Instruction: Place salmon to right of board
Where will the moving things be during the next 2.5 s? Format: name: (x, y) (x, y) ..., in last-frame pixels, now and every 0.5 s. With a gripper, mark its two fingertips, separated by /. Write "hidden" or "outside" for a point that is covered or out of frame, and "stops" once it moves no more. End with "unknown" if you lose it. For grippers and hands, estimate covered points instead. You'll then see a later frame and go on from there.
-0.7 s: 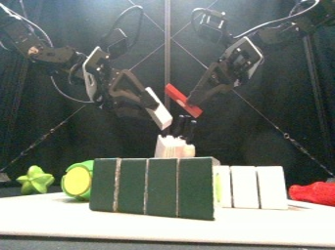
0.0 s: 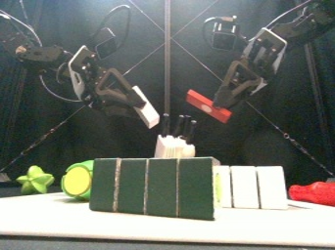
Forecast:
red salmon slice: (209, 106) (231, 122) (252, 138) (272, 156) (288, 176) hidden
white rectangular block: (144, 107) (137, 103) (130, 99) (124, 96) (118, 96) (117, 97)
robot's left gripper: (136, 104)/(134, 92) (129, 100)/(128, 88) (127, 94)/(128, 84) (116, 94)/(116, 83) (112, 94)/(111, 83) (111, 94)/(110, 84)
robot's right gripper: (218, 96)/(214, 106) (247, 103)/(252, 121) (261, 125)/(274, 139) (264, 138)/(281, 146) (278, 161)/(298, 165) (284, 173)/(306, 175)

